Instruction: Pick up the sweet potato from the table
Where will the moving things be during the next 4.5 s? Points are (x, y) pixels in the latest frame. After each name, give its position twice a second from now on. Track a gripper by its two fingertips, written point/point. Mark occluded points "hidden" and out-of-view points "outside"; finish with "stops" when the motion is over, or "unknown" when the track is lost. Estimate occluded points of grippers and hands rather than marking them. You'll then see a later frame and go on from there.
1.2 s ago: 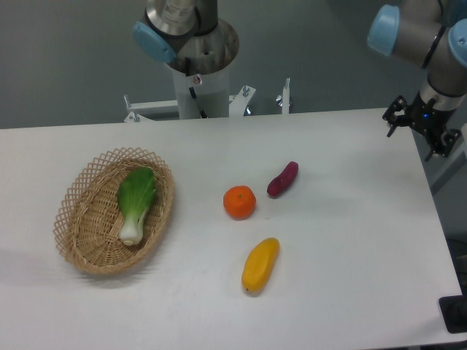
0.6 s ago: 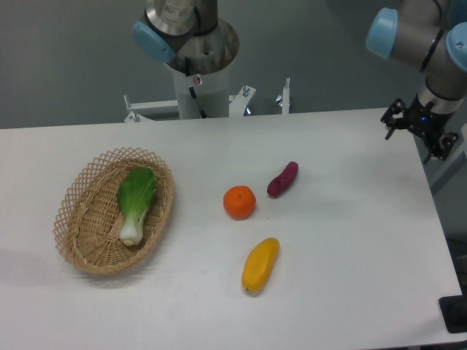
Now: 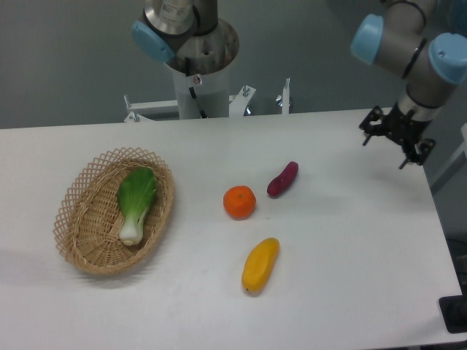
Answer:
purple sweet potato: (283, 179) (283, 179) (283, 179) (283, 179) (282, 180) (282, 180) (290, 178) (315, 177) (344, 177) (356, 176)
gripper: (401, 165)/(368, 144) (361, 173)/(331, 150) (315, 188)/(288, 163) (296, 188)/(271, 162) (291, 190)/(265, 165) (282, 186)/(275, 179) (283, 183)/(283, 183) (315, 182)/(314, 182) (346, 183)/(344, 183) (363, 179)/(361, 178)

